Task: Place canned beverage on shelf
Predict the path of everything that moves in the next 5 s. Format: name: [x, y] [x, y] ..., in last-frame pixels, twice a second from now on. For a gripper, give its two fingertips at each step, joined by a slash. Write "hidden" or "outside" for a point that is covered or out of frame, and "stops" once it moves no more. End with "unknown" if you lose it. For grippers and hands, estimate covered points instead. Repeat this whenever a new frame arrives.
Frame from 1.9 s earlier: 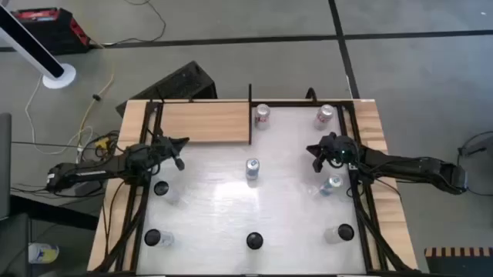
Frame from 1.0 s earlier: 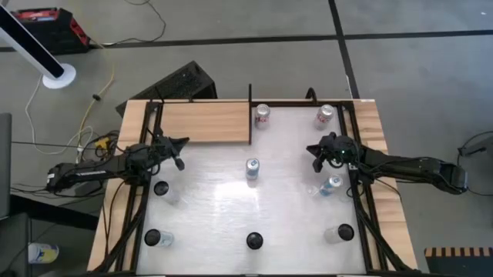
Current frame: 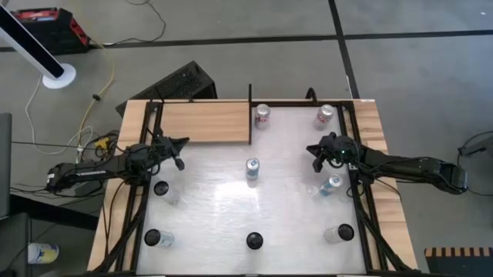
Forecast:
robot's left gripper: [189, 139]/[190, 139] [190, 139]/[190, 139] [189, 139]/[189, 139] [191, 141]/[191, 141] [190, 138]/[190, 138] [186, 132]/[186, 132] [188, 134]/[189, 137] [198, 127]/[202, 140] [200, 124]/[206, 141] [205, 134]/[207, 153] [231, 146]/[230, 164]
robot's right gripper: [306, 149]/[307, 147] [306, 149]/[307, 147] [306, 149]/[307, 147] [306, 150]/[307, 148] [304, 147]/[305, 145] [299, 137]/[300, 134] [291, 157]/[290, 153] [284, 154]/[284, 151] [284, 153]/[283, 150] [269, 165]/[268, 162] [274, 178]/[273, 175]

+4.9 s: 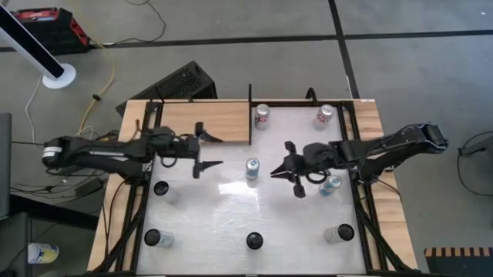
slim blue and silver can: [252, 168] [252, 168] [252, 168] [252, 168] [252, 168] [251, 168] [236, 130] [234, 108] [235, 104] stops
robot's left gripper: [225, 143]/[224, 162] [252, 156]/[248, 173] [259, 157]/[255, 174] [257, 156]/[255, 172] [257, 158]/[254, 174] [256, 159]/[254, 170] [235, 124]/[236, 136] [234, 90]/[236, 99] [239, 91]/[237, 100] [241, 96]/[239, 107] [242, 94]/[242, 106]

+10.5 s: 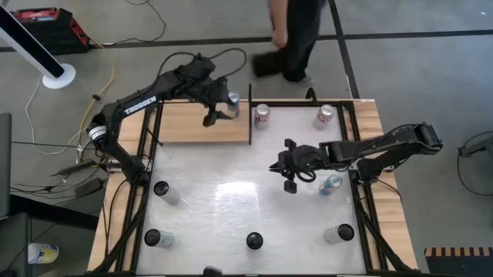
slim blue and silver can: [330, 185] [330, 185] [330, 185] [330, 185] hidden hidden [301, 176] [262, 171] [254, 168] stops
robot's left gripper: [235, 106]/[232, 118] [229, 138]/[227, 143] [229, 140]/[227, 145] [230, 139]/[228, 144] [230, 139]/[228, 144] [226, 145]/[224, 150] [235, 161]/[232, 166] [247, 165]/[243, 179] [249, 156]/[246, 173] [248, 155]/[246, 172] [258, 153]/[255, 169]
robot's right gripper: [270, 170]/[270, 167] [320, 171]/[322, 169] [331, 177]/[341, 168] [330, 185]/[344, 174] [330, 189]/[344, 177] [333, 189]/[341, 181] [306, 176]/[311, 165] [270, 171]/[269, 159] [263, 171]/[261, 158] [268, 172]/[266, 157] [293, 170]/[296, 155]

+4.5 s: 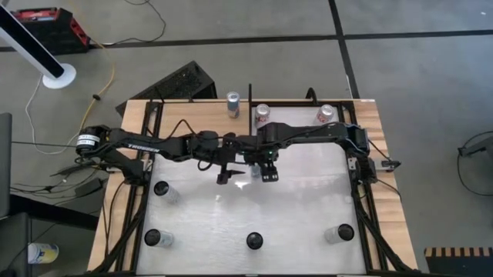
slim blue and silver can: [257, 167] [257, 167] [257, 167] [257, 167] [257, 167] [254, 163] [241, 143] [232, 126] stops
robot's left gripper: [248, 155]/[246, 172] [258, 153]/[255, 169] [259, 151]/[256, 168] [260, 153]/[257, 170] [263, 156]/[260, 172] [262, 159]/[260, 171] [243, 134]/[242, 146] [235, 114]/[236, 124] [235, 114]/[237, 124] [235, 113]/[237, 126] [237, 107]/[239, 120]
robot's right gripper: [268, 172]/[266, 157] [293, 170]/[296, 155] [302, 173]/[307, 160] [301, 173]/[306, 160] [300, 173]/[305, 160] [300, 173]/[305, 160] [299, 173]/[305, 160] [299, 173]/[304, 159] stops

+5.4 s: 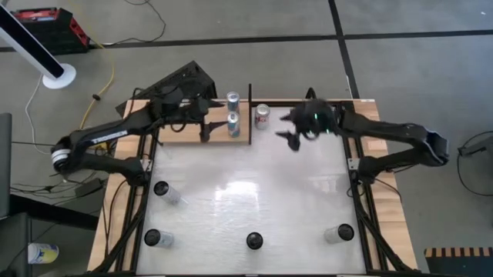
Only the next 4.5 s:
silver and red soda can: [262, 116] [262, 116] [262, 116] [263, 115] [267, 105] [254, 97] [220, 110] [201, 120] [205, 125] [206, 128]
robot's left gripper: [225, 106]/[227, 121] [223, 118]/[224, 133] [222, 116]/[223, 132] [222, 116]/[223, 131] [219, 116]/[221, 131] [209, 113]/[212, 128] [189, 108]/[195, 122] stops
robot's right gripper: [275, 133]/[280, 119] [264, 111]/[269, 99] [258, 115]/[264, 102] [259, 116]/[264, 105] [267, 107]/[274, 95] [244, 97]/[251, 81] [203, 111]/[206, 96] [198, 123]/[201, 111] [201, 127]/[204, 114] [201, 127]/[205, 112]

